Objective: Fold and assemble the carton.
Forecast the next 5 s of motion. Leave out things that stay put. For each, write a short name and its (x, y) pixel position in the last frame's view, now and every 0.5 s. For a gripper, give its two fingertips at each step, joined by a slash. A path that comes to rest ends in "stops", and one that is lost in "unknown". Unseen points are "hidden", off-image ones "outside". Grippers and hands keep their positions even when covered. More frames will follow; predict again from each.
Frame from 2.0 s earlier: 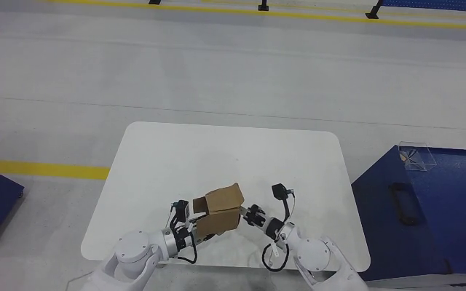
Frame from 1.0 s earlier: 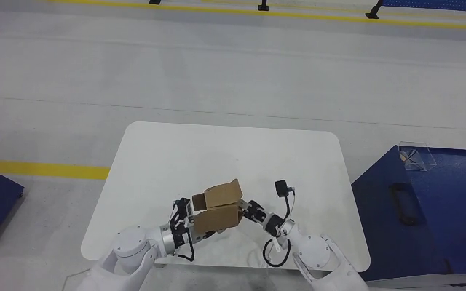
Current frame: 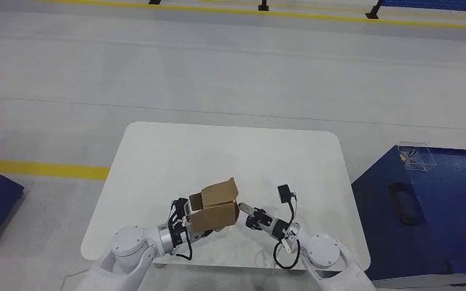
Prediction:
brown cardboard carton: (214, 207) (216, 208) (217, 208) (217, 207) (218, 205) (221, 204) (224, 202) (223, 205) (220, 213) (216, 220) (214, 223)
robot's left gripper: (225, 214)/(225, 214) (227, 216)/(227, 215) (227, 215)/(227, 215) (225, 213)/(225, 212) (229, 214)/(229, 214) (232, 216)/(232, 216) (233, 216)/(233, 216) (234, 225)/(234, 224) (217, 237)/(217, 237) (237, 240)/(218, 211) (222, 245)/(211, 195)
robot's right gripper: (239, 204)/(248, 218) (237, 203)/(246, 215) (232, 204)/(242, 217) (242, 198)/(250, 213) (235, 202)/(243, 216) (247, 192)/(251, 207) (279, 178)/(268, 196) (295, 174)/(282, 196) (285, 177)/(276, 199) stops

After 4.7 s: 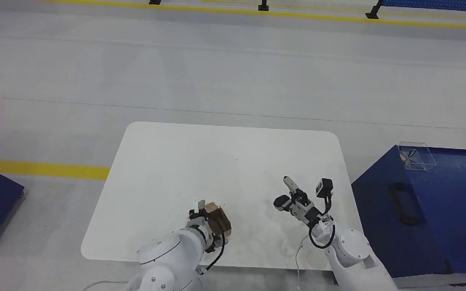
brown cardboard carton: (215, 223) (214, 223) (214, 223) (214, 223) (215, 220) (217, 214) (219, 212) (224, 208) (228, 204) (230, 202) (232, 201)
robot's left gripper: (221, 242)/(201, 199) (214, 244)/(203, 196) (171, 239)/(191, 202) (165, 242)/(199, 218) (172, 241)/(208, 222) (184, 241)/(217, 218) (179, 234)/(192, 195) (184, 238)/(197, 199) (188, 237)/(204, 200) (209, 230)/(214, 193) (222, 219)/(215, 185)
robot's right gripper: (285, 177)/(276, 199) (285, 177)/(276, 199) (247, 192)/(277, 200) (225, 210)/(262, 212) (219, 219)/(255, 218) (223, 202)/(259, 204) (216, 227)/(254, 219) (217, 224)/(255, 218) (238, 207)/(275, 209) (252, 202)/(290, 207) (256, 195)/(293, 202)

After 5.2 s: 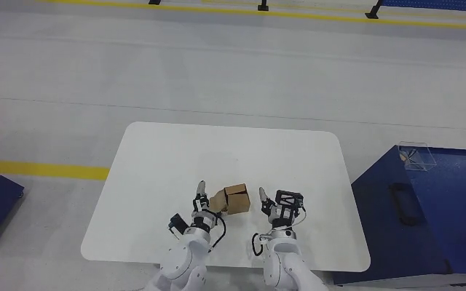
brown cardboard carton: (233, 200) (232, 201) (230, 200) (230, 198) (233, 198) (236, 198) (237, 197) (245, 200) (250, 202) stops
robot's left gripper: (221, 208)/(200, 180) (226, 211)/(204, 193) (220, 209)/(199, 192) (210, 201)/(188, 187) (208, 185)/(185, 176) (218, 182)/(199, 169) (216, 187)/(205, 166) (228, 208)/(221, 181) (229, 201)/(230, 176) (234, 208)/(242, 192) (235, 207)/(242, 195)
robot's right gripper: (258, 188)/(297, 196) (245, 180)/(284, 183) (232, 184)/(271, 183) (229, 188)/(266, 186) (228, 187)/(265, 185) (254, 181)/(291, 187) (261, 187)/(297, 194) (262, 187)/(297, 194) (269, 182)/(305, 191) (258, 189)/(295, 191) (255, 191)/(291, 192)

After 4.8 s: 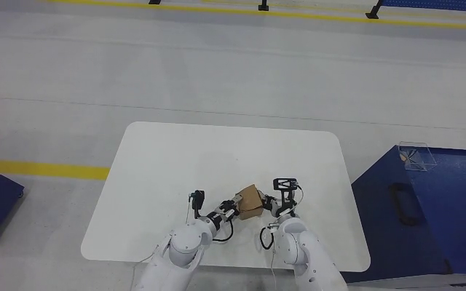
brown cardboard carton: (250, 202) (250, 202) (251, 202) (252, 202) (252, 202) (248, 203) (245, 204) (242, 206) (241, 209) stops
robot's left gripper: (235, 206)/(241, 194) (236, 207)/(242, 196) (237, 208)/(243, 197) (235, 206)/(243, 193) (222, 196)/(242, 187) (222, 196)/(253, 220) (223, 195)/(252, 219) (234, 198)/(250, 208) (227, 211)/(236, 203) (213, 199)/(236, 201) (244, 198)/(254, 204)
robot's right gripper: (255, 191)/(291, 192) (257, 191)/(292, 192) (256, 191)/(291, 192) (256, 193)/(291, 194) (265, 186)/(300, 191) (242, 184)/(275, 178) (252, 177)/(287, 178) (279, 182)/(312, 192) (283, 187)/(313, 197) stops

